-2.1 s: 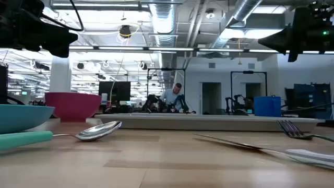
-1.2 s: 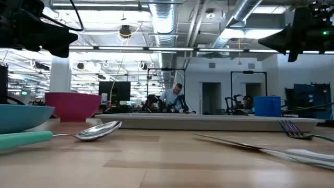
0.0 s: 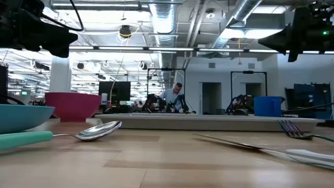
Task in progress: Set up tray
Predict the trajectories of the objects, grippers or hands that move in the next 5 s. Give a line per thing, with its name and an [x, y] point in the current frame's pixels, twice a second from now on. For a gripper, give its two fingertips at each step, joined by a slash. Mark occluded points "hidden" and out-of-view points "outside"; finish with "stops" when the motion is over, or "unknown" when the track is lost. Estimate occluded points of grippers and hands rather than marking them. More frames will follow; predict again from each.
robot's left gripper: [76, 37]/[68, 33] [76, 37]/[68, 33] [76, 37]/[68, 33] [75, 36]/[68, 31] [78, 36]/[71, 29] [82, 40]/[77, 35] [85, 44]/[83, 40] [87, 46]/[86, 40] [88, 9]/[88, 4] [96, 10]/[98, 7] [98, 13]/[101, 10]
robot's right gripper: [258, 42]/[258, 42] [258, 42]/[258, 42] [258, 42]/[258, 42] [258, 42]/[258, 42] [258, 42]/[258, 42] [259, 39]/[259, 39] [261, 32]/[261, 32] [260, 32]/[263, 35] [252, 51]/[256, 51] [259, 87]/[264, 86] [262, 96]/[268, 95]

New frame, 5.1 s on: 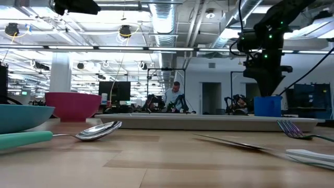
blue mug: [267, 108] [268, 108] [262, 97] [250, 97] [247, 104] [246, 107] stops
robot's left gripper: [98, 13]/[101, 10] [97, 14]/[100, 12] [97, 14]/[100, 12] [98, 14]/[100, 12] [98, 14]/[100, 12] [98, 15]/[100, 12] [97, 16]/[100, 13] [91, 29]/[92, 25] [77, 55]/[74, 52] [69, 71]/[62, 68] [60, 73]/[51, 69]
robot's right gripper: [263, 96]/[268, 95] [258, 108]/[263, 106] [258, 98]/[258, 98] [237, 90]/[237, 90] [244, 106]/[244, 106] [242, 107]/[242, 106] [236, 95]/[237, 95] [221, 64]/[223, 65] [198, 41]/[200, 44] [198, 34]/[198, 38] [198, 34]/[198, 37]

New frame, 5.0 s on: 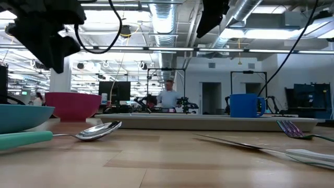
teal plate: [11, 118] [11, 118] [20, 114] [70, 88] [149, 62] [181, 96] [183, 109] [181, 114] stops
robot's left gripper: [60, 73]/[51, 69] [51, 110]/[41, 110] [35, 123]/[32, 123] [82, 63]/[82, 63] [147, 38]/[147, 38] [163, 87]/[163, 87] [160, 104]/[161, 105] [153, 90]/[154, 91] [114, 51]/[114, 51] [83, 75]/[83, 74] [78, 89]/[78, 89]
robot's right gripper: [198, 34]/[198, 37] [198, 33]/[199, 37] [198, 33]/[199, 37] [199, 34]/[200, 38] [209, 39]/[210, 42] [229, 48]/[230, 48] [229, 48]/[230, 48] [229, 48]/[230, 48] [230, 49]/[231, 49] [228, 59]/[229, 58] [215, 55]/[217, 55]

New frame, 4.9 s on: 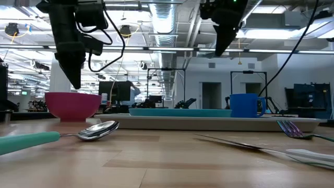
pink bowl: [73, 107] [73, 106] [73, 103] [72, 104] [72, 106] [73, 106] [95, 89] [140, 72] [178, 94] [185, 100] [189, 101]
robot's left gripper: [77, 88]/[77, 88] [80, 94]/[80, 95] [78, 101]/[78, 102] [76, 99]/[76, 101] [80, 91]/[80, 92] [76, 100]/[77, 102] [95, 85]/[95, 85] [135, 59]/[135, 59] [161, 86]/[161, 86] [167, 90]/[164, 91] [163, 86]/[159, 87]
robot's right gripper: [217, 56]/[218, 56] [214, 55]/[216, 55] [213, 55]/[215, 55] [212, 54]/[214, 54] [209, 53]/[211, 54] [210, 54]/[212, 54] [211, 54]/[213, 54] [234, 57]/[234, 57] [257, 52]/[256, 50] [257, 41]/[257, 40] [259, 40]/[259, 38]

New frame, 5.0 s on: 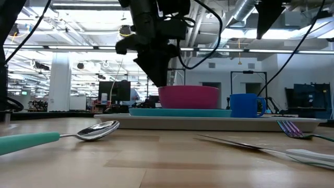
orange napkin: hidden hidden hidden hidden hidden hidden hidden [314, 99] [281, 101] [250, 99] [244, 109]
robot's left gripper: [163, 86]/[159, 87] [137, 67]/[133, 67] [110, 43]/[106, 42] [95, 17]/[89, 15] [108, 16]/[105, 14] [109, 33]/[107, 31] [109, 33]/[108, 31] [110, 33]/[108, 31] [108, 36]/[106, 34] [105, 43]/[103, 42] [106, 53]/[103, 52]
robot's right gripper: [259, 40]/[259, 38] [294, 27]/[293, 30] outside outside outside outside outside [301, 75]/[301, 75] [251, 75]/[251, 75] [239, 78]/[239, 77] [234, 80]/[235, 76]

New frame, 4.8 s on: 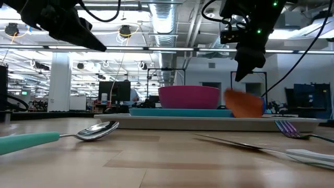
blue mug: [246, 107] [246, 107] [246, 107] [246, 107] [246, 107] [246, 107] [245, 105] [246, 102] [246, 100] [245, 102] [243, 105]
teal plate: [181, 114] [181, 114] [181, 114] [181, 114] [181, 114] [181, 114] [184, 114] [185, 114] [185, 114] [188, 114] [189, 114]
pink bowl: [189, 101] [189, 101] [189, 101] [189, 101] [189, 101] [189, 101] [192, 101] [194, 101] [194, 101] [196, 102] [198, 102]
orange napkin: [244, 106] [244, 112] [244, 112] [244, 112] [244, 112] [244, 112] [244, 115] [245, 116] [245, 117] hidden hidden
light grey tray: [210, 123] [210, 123] [210, 123] [210, 123] [210, 123] [210, 123] [213, 123] [214, 123] [214, 123] [217, 122] [218, 122]
robot's right gripper: [236, 81]/[237, 78] [239, 84]/[242, 81] [252, 83]/[255, 79] [242, 93]/[244, 91] [239, 93]/[241, 92] [240, 96]/[243, 96] [241, 99]/[242, 98] [243, 99]/[243, 99] [239, 88]/[239, 88] [242, 104]/[242, 104] [233, 95]/[235, 94]

